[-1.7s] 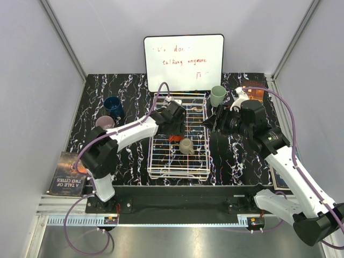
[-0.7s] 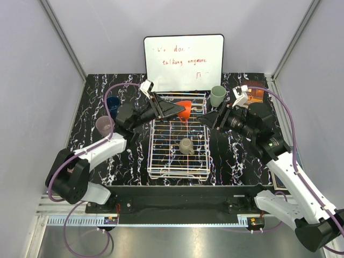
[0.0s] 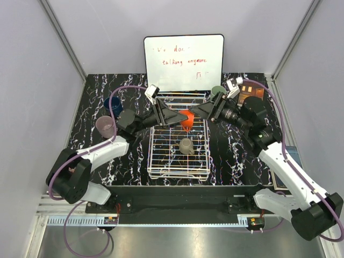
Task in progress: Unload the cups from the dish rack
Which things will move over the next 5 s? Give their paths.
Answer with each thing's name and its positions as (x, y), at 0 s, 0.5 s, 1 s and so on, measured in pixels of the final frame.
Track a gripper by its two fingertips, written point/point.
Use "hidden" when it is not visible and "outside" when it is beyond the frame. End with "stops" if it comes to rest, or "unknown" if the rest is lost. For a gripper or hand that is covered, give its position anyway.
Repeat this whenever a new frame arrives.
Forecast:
small orange mug: (187, 119) (190, 122) (190, 125) (189, 127) (190, 129) (192, 131) (195, 131) (213, 129) (239, 127) (236, 128) (233, 130)
robot's left gripper: (189, 119)/(187, 117) (191, 122)/(190, 120) (191, 125)/(191, 123) (188, 127)/(188, 126) (190, 128)/(191, 127) (191, 130)/(192, 129) (189, 128)/(193, 128) (174, 127)/(186, 123) (155, 139)/(171, 133) (153, 141)/(169, 136) (153, 142)/(169, 137)
robot's right gripper: (189, 109)/(194, 110) (187, 107)/(191, 109) (190, 111)/(195, 112) (191, 118)/(197, 119) (190, 120)/(196, 121) (189, 124)/(190, 124) (192, 125)/(192, 125) (213, 115)/(213, 115) (234, 124)/(234, 124) (231, 125)/(231, 125) (229, 126)/(229, 126)

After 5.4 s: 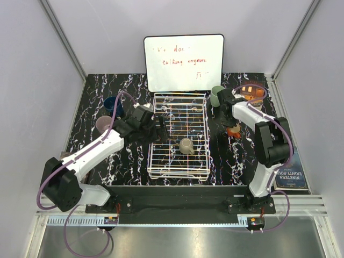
grey-beige mug: (187, 146) (187, 146) (187, 146) (187, 146) (186, 146) (186, 144) (188, 134) (189, 130) (189, 128) (190, 122) (190, 121)
robot's left gripper: (153, 142)/(170, 137) (154, 140)/(170, 136) (165, 137)/(182, 139) (175, 138)/(192, 143) (178, 143)/(195, 147) (178, 143)/(190, 146) (183, 124)/(193, 124) (192, 129)/(192, 126) (192, 129)/(191, 128) (191, 121)/(193, 120) (190, 119)/(192, 118)
robot's right gripper: (228, 126)/(229, 127) (225, 119)/(232, 121) (218, 110)/(235, 116) (217, 119)/(234, 124) (216, 120)/(233, 125) (216, 122)/(233, 125) (215, 121)/(232, 125) (201, 116)/(211, 121) (196, 113)/(201, 117) (195, 114)/(200, 118) (193, 115)/(199, 119)

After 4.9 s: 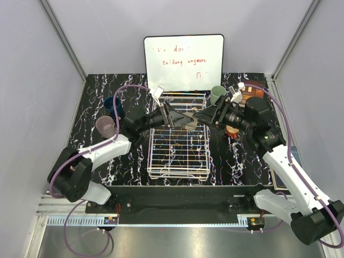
grey-beige mug: (190, 121) (189, 119) (191, 120) (196, 122) (216, 117) (242, 140) (241, 151) (237, 147) stops
robot's left gripper: (191, 120)/(193, 119) (190, 117)/(191, 117) (193, 118)/(193, 117) (193, 121)/(195, 119) (181, 124)/(189, 118) (163, 128)/(176, 121) (158, 133)/(172, 128) (157, 136)/(171, 131) (157, 136)/(171, 130) (157, 136)/(171, 130) (139, 133)/(157, 130)
robot's right gripper: (194, 115)/(199, 119) (191, 113)/(196, 117) (188, 114)/(189, 115) (194, 116)/(194, 116) (210, 112)/(210, 112) (240, 137)/(240, 137) (238, 147)/(238, 147) (234, 143)/(234, 143) (233, 143)/(234, 143) (230, 135)/(240, 140) (219, 107)/(240, 111)

